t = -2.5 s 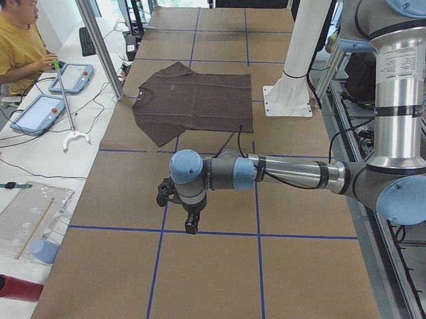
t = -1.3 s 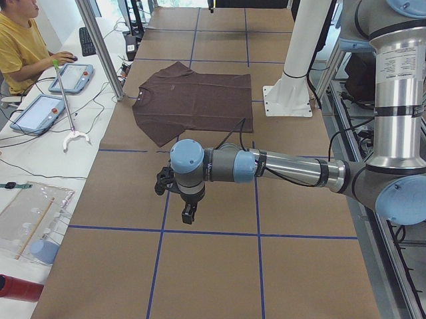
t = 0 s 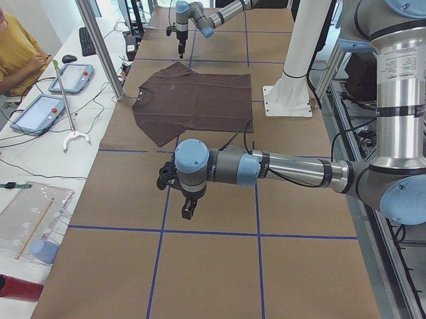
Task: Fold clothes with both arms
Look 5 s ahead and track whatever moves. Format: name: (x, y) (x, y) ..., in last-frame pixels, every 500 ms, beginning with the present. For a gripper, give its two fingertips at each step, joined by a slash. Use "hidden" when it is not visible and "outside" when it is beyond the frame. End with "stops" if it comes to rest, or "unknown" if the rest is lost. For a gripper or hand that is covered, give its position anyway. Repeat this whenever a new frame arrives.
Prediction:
robot's left gripper: (190, 214)/(199, 191) (190, 214)/(199, 191) (190, 213)/(199, 191) (191, 214)/(199, 191) (191, 214)/(199, 191) (191, 213)/(199, 190) (189, 207)/(198, 185) (180, 190)/(190, 169) (171, 172)/(177, 151) (170, 149)/(171, 133) (162, 148)/(163, 136)
robot's right gripper: (182, 58)/(184, 53) (178, 64)/(180, 59) (177, 64)/(179, 60) (178, 63)/(178, 62) (176, 64)/(176, 64) (172, 75)/(172, 75) (169, 78)/(169, 78) (164, 75)/(169, 71) (170, 64)/(176, 60) (179, 54)/(184, 51) (181, 54)/(186, 51)

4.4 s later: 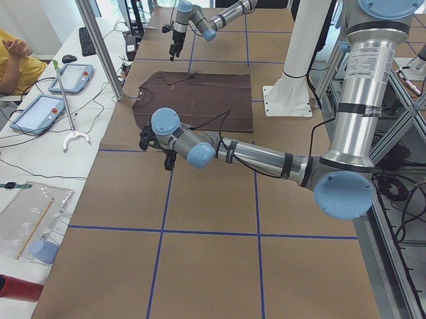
robot's left gripper: (172, 153)/(174, 136) (164, 148)/(165, 135) (162, 149)/(163, 138) (162, 150)/(163, 140) (161, 149)/(162, 142) (161, 144)/(161, 144) (159, 135)/(159, 135) (163, 118)/(163, 118) (162, 114)/(162, 114) (164, 112)/(164, 112) (166, 112)/(166, 105)

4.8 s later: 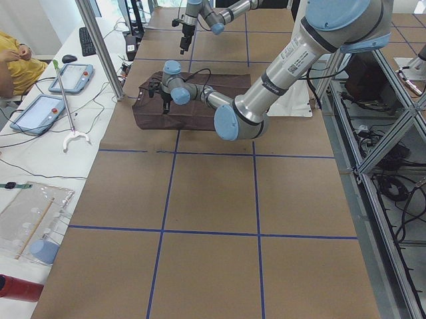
robot's left gripper: (165, 113)/(165, 109) (173, 108)/(173, 99) (190, 104)/(190, 95) (192, 106)/(192, 97) (192, 107)/(192, 98) (193, 109)/(192, 99) (193, 109)/(192, 99) (194, 108)/(193, 98) (221, 114)/(219, 105) (244, 122)/(240, 114) (253, 130)/(249, 123)
robot's right gripper: (182, 54)/(186, 51) (190, 62)/(195, 60) (217, 72)/(222, 68) (237, 73)/(243, 69) (244, 76)/(249, 72) (245, 77)/(250, 73) (247, 76)/(249, 74) (248, 74)/(248, 74) stops

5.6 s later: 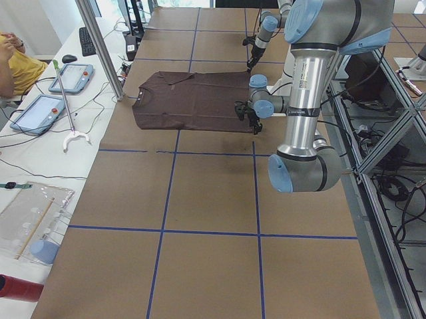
dark brown T-shirt: (194, 102) (194, 102) (194, 102) (194, 102) (198, 101) (202, 100) (203, 100) (196, 101) (190, 102) (186, 102) (182, 102)
robot's left gripper: (256, 135)/(252, 127) (255, 134)/(252, 127) (254, 134)/(251, 127) (253, 133)/(251, 129) (252, 126)/(252, 125) (260, 110)/(260, 109) (265, 102)/(265, 102) (226, 103)/(226, 103) (191, 112)/(190, 111) (165, 120)/(165, 120) (162, 124)/(162, 123)
robot's right gripper: (248, 72)/(249, 72) (249, 72)/(249, 72) (248, 72)/(249, 72) (248, 72)/(249, 72) (249, 72)/(249, 72) (255, 68)/(255, 68) (254, 59)/(255, 59) (226, 62)/(226, 62) (199, 61)/(199, 61) (178, 65)/(178, 65) (173, 66)/(173, 66)

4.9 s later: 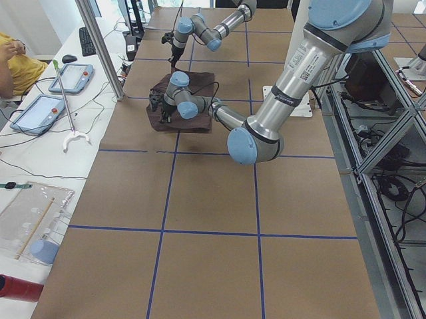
robot's left gripper: (162, 123)/(162, 123) (162, 123)/(162, 122) (163, 123)/(161, 117) (162, 125)/(161, 118) (167, 120)/(166, 113) (171, 119)/(170, 111) (172, 119)/(171, 111) stops
robot's right gripper: (173, 66)/(173, 66) (172, 68)/(173, 67) (172, 69)/(176, 66) (193, 68)/(197, 65) (205, 71)/(210, 69) (210, 74)/(215, 72) (211, 74)/(216, 72) (212, 74)/(214, 73) (213, 73)/(213, 73) (214, 72)/(214, 72) (217, 69)/(217, 69)

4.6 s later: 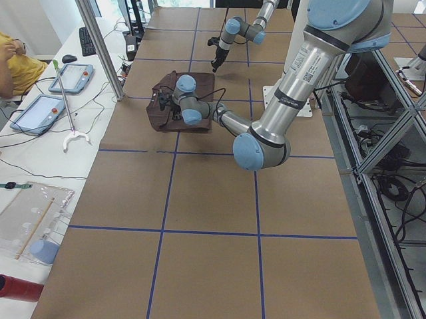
dark brown T-shirt: (182, 102) (182, 102) (182, 102) (182, 102) (182, 102) (182, 102) (184, 101) (191, 98) (198, 95) (207, 92) (221, 89)
robot's left gripper: (174, 119)/(173, 111) (175, 120)/(174, 112) (175, 118)/(174, 110) (174, 119)/(173, 111) (174, 119)/(173, 112) (174, 120)/(173, 112) (174, 120)/(173, 112) (174, 120)/(173, 112) (174, 119)/(173, 111) (175, 115)/(174, 107) (179, 109)/(178, 100)
robot's right gripper: (214, 71)/(214, 71) (217, 69)/(218, 69) (215, 68)/(219, 66) (213, 70)/(218, 67) (209, 75)/(214, 72) (208, 75)/(213, 72) (209, 75)/(214, 73) (213, 75)/(213, 75) (222, 68)/(223, 68) (252, 60)/(252, 60) (273, 63)/(275, 61)

